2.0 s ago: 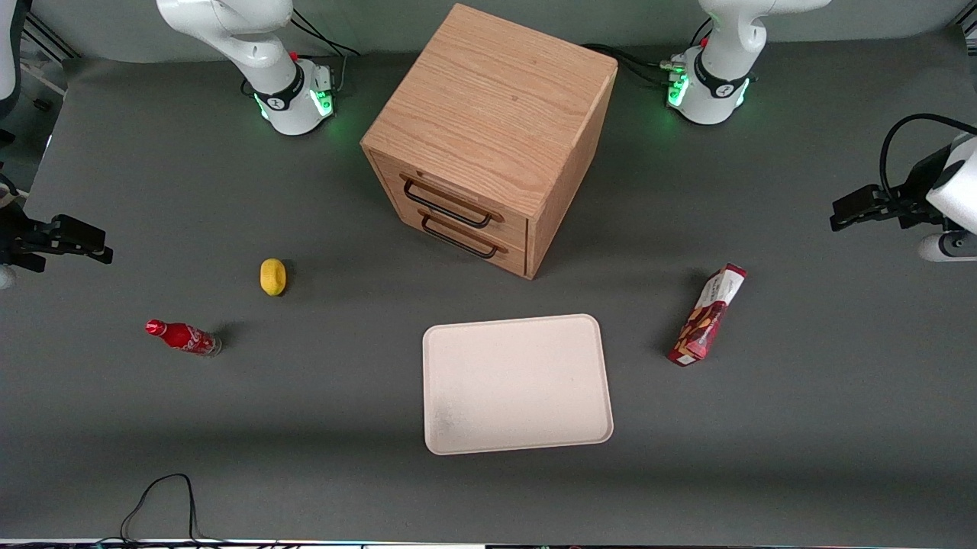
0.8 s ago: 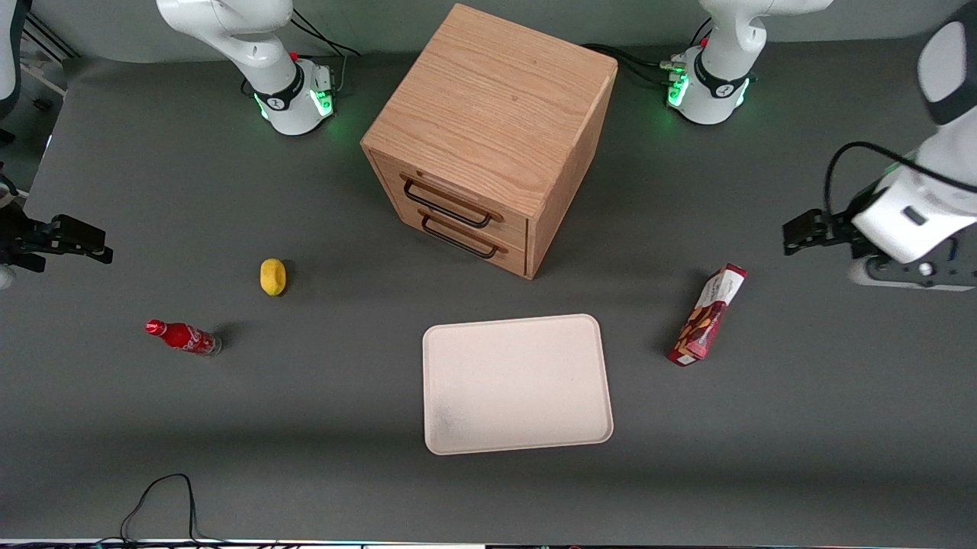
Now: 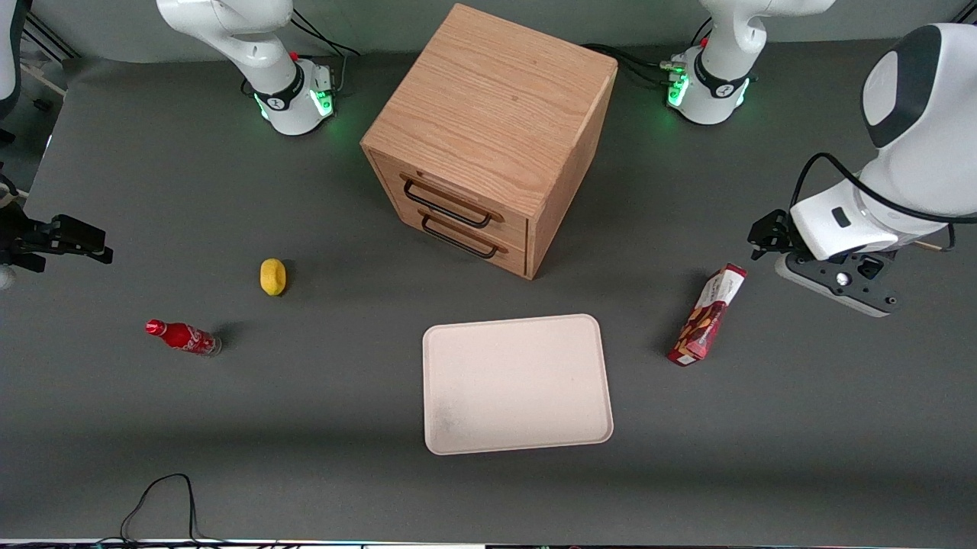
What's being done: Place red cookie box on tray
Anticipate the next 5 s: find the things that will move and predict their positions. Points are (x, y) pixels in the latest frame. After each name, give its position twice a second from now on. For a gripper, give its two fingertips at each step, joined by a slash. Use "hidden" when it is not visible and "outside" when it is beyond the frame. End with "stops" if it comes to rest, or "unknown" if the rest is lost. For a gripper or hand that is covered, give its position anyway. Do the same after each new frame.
red cookie box: (708, 314) (708, 314) (708, 314) (708, 314) (708, 314) (708, 314) (723, 300) (740, 285) (770, 258) (769, 258) (683, 301)
gripper: (757, 255)/(816, 281) (738, 266)/(791, 290) (706, 282)/(751, 302) (692, 299)/(733, 318) (693, 310)/(733, 331) (700, 308)/(724, 320) (711, 313)/(712, 314) (728, 301)/(729, 301) (787, 244)/(789, 244) (796, 247)/(798, 247) (681, 303)/(682, 303)

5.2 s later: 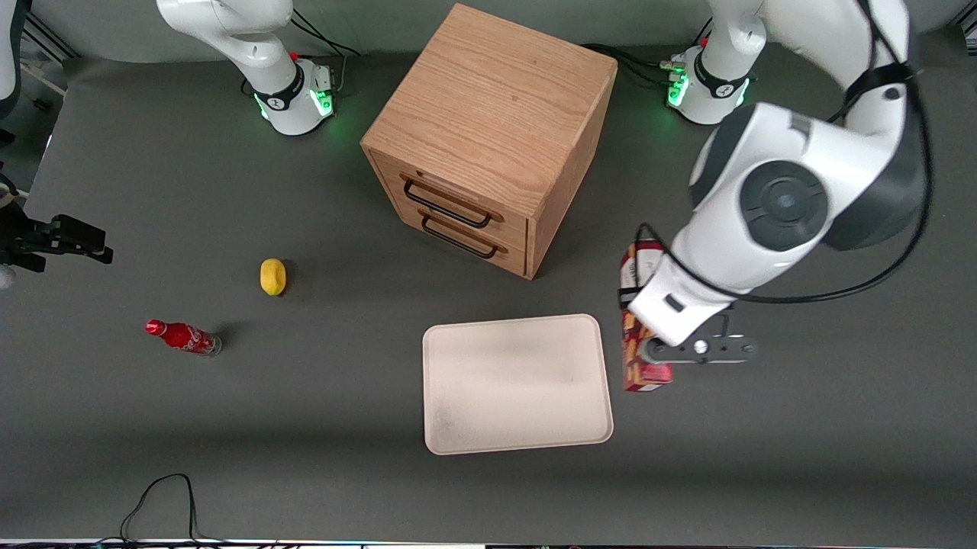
red cookie box: (646, 316) (620, 344) (601, 366) (594, 373) stops
gripper: (647, 314)/(648, 314) (621, 338)/(623, 338) (601, 369)/(602, 369) (595, 375)/(596, 375) (589, 375)/(593, 374) (580, 376)/(621, 370) (605, 306)/(663, 298) (677, 278)/(740, 270) (816, 259)/(879, 258) (828, 261)/(891, 259) (839, 247)/(904, 245)

